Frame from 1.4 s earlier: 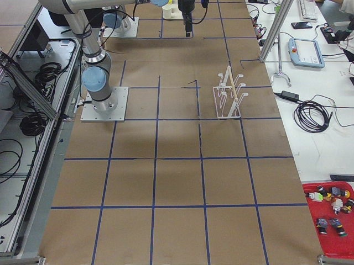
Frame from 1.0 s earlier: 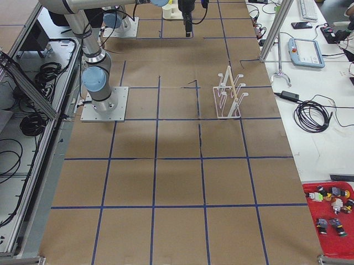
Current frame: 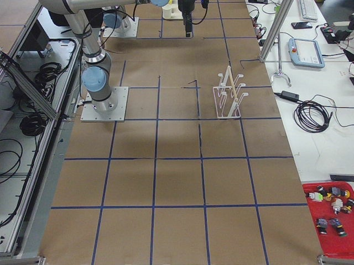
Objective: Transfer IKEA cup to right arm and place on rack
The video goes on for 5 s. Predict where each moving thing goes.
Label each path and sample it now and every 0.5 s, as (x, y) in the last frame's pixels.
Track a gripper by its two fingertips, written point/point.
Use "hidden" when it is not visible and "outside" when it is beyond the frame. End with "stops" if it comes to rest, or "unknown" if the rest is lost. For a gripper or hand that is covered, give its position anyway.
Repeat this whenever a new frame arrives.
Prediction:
robot's left gripper: outside outside outside outside outside/(191, 5) (187, 9)/(188, 15) (185, 10)/(185, 17) (186, 9)/(186, 15) (186, 11)/(186, 13) (186, 5)/(186, 6) outside

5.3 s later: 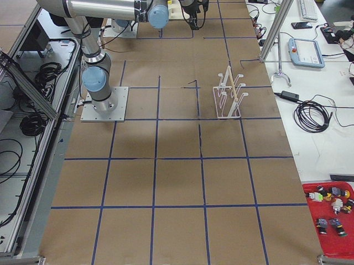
robot's left gripper: outside outside outside outside outside (209, 7)/(209, 7) (206, 11)/(206, 11) (205, 15)/(205, 15) stops
robot's right gripper: (199, 15)/(198, 30) (207, 1)/(202, 19) (205, 4)/(199, 21) (203, 9)/(196, 25) (205, 15)/(197, 30) (206, 15)/(198, 30) (208, 18)/(200, 32) (208, 20)/(200, 34) (209, 17)/(201, 31) (214, 14)/(206, 28) (218, 13)/(210, 27)

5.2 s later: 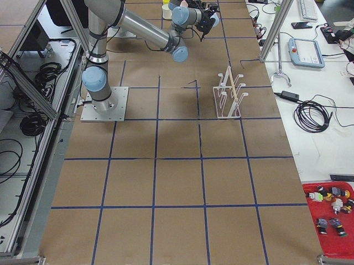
light blue cup: (212, 18) (212, 18) (212, 18) (212, 18) (212, 18) (212, 18) (217, 21) (225, 25) (235, 33) (247, 48) (253, 60)
robot's left gripper: (205, 15)/(205, 15) (205, 15)/(205, 16) (205, 15)/(205, 15) (205, 15)/(205, 15) (205, 15)/(205, 15) (207, 15)/(205, 15) (211, 13)/(202, 13) (214, 3)/(203, 4) outside outside (224, 1)/(225, 7)
robot's right gripper: (219, 13)/(211, 26) (220, 13)/(212, 26) (220, 13)/(212, 27) (220, 14)/(213, 26) (219, 15)/(214, 25) (219, 15)/(214, 25) (219, 15)/(214, 24) (227, 17)/(221, 27) (242, 27)/(239, 39) (255, 39)/(257, 50) (261, 57)/(264, 65)

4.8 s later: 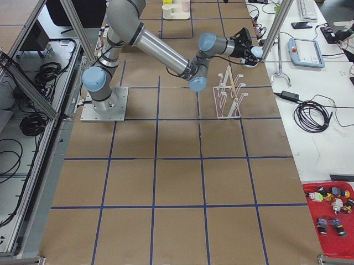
light blue cup: (253, 57) (252, 63) (250, 67) (246, 70) (241, 73) (240, 76) (240, 79) stops
robot's left gripper: outside/(228, 3) (213, 0)/(214, 7) outside outside outside outside outside outside (172, 2)/(172, 8) (170, 7)/(170, 13) (169, 8)/(169, 14)
robot's right gripper: (259, 49)/(262, 59) (260, 60)/(264, 67) (255, 60)/(259, 67) (250, 62)/(254, 69) (246, 67)/(250, 74) (244, 63)/(250, 74) (243, 46)/(251, 57) (237, 19)/(242, 34) (231, 8)/(229, 25) (230, 8)/(224, 24) (231, 7)/(223, 22)

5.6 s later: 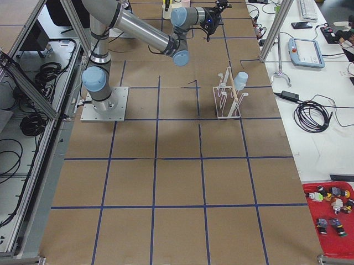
white cup: (167, 11) hidden hidden hidden hidden hidden hidden hidden (230, 3) (224, 7) (217, 11)
robot's left gripper: (168, 9)/(168, 12) (171, 9)/(171, 9) outside outside outside outside outside outside (222, 2)/(222, 2) (213, 9)/(213, 9) (210, 11)/(210, 11)
robot's right gripper: (231, 8)/(224, 23) (232, 13)/(224, 27) (233, 18)/(225, 32) (231, 22)/(222, 35) (225, 19)/(216, 33) (217, 15)/(210, 30) (214, 13)/(206, 27) (213, 11)/(206, 26) (213, 11)/(206, 26) (215, 13)/(207, 27) (218, 12)/(210, 27)

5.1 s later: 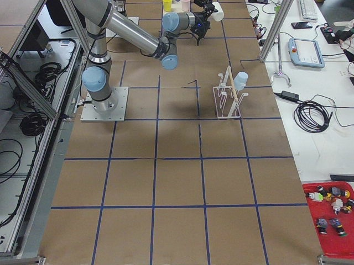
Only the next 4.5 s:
robot's left gripper: (210, 11)/(210, 11) (210, 11)/(210, 11) (210, 11)/(210, 11) (210, 11)/(210, 11) (210, 11)/(210, 11) (210, 11)/(210, 11) (210, 11)/(210, 11) (213, 10)/(210, 10) (216, 9)/(208, 9) outside/(209, 1)
robot's right gripper: (218, 12)/(210, 26) (216, 12)/(208, 26) (218, 8)/(211, 22) (222, 8)/(214, 22) (225, 8)/(217, 22) (225, 8)/(217, 22) (225, 9)/(218, 20) stops

